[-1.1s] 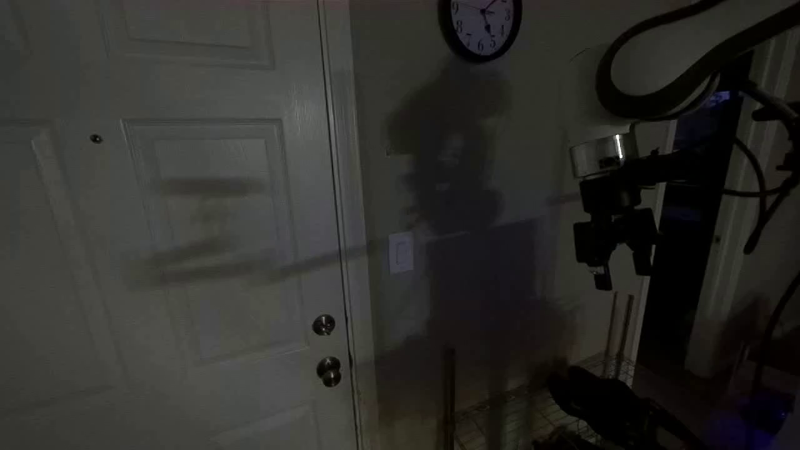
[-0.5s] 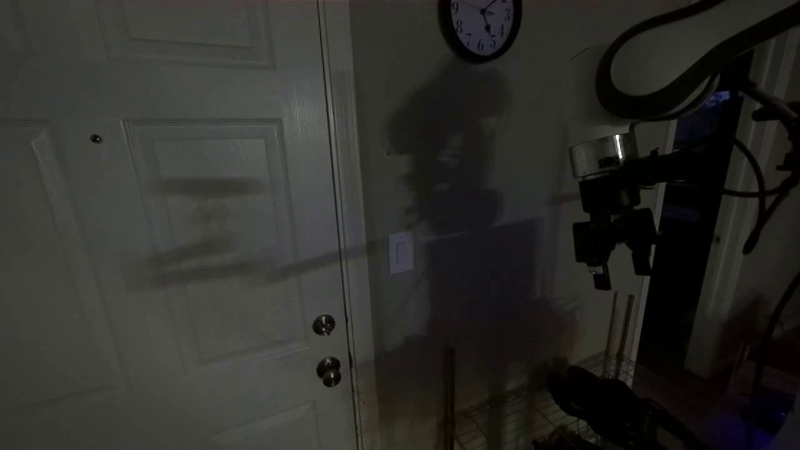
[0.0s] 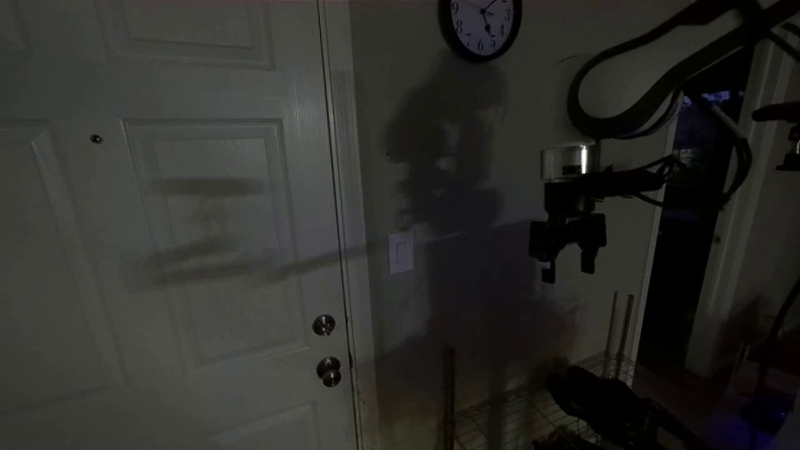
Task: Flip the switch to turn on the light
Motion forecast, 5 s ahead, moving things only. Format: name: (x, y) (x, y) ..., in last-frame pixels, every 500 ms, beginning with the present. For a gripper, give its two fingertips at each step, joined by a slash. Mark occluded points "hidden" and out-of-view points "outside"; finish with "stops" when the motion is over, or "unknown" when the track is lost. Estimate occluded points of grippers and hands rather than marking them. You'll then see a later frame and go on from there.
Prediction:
gripper: (588, 273)/(551, 282) (530, 271)/(496, 279) (503, 266)/(470, 273) (501, 266)/(468, 273) (497, 268)/(469, 274) (470, 270)/(458, 274) (446, 270)/(446, 270) (430, 261)/(429, 261) (423, 254)/(423, 255) (415, 253)/(414, 253) (411, 252)/(411, 252)

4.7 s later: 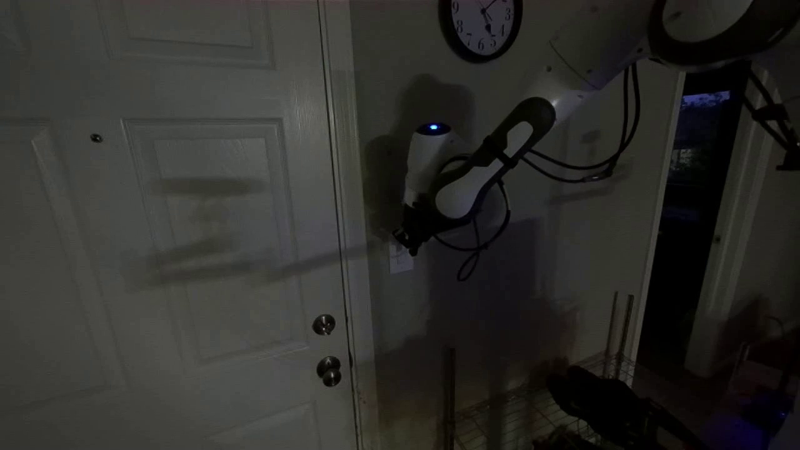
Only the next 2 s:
gripper: (413, 253)/(413, 254) (410, 251)/(410, 251) (406, 248)/(406, 248) (406, 253)/(406, 253) (402, 268)/(402, 268)

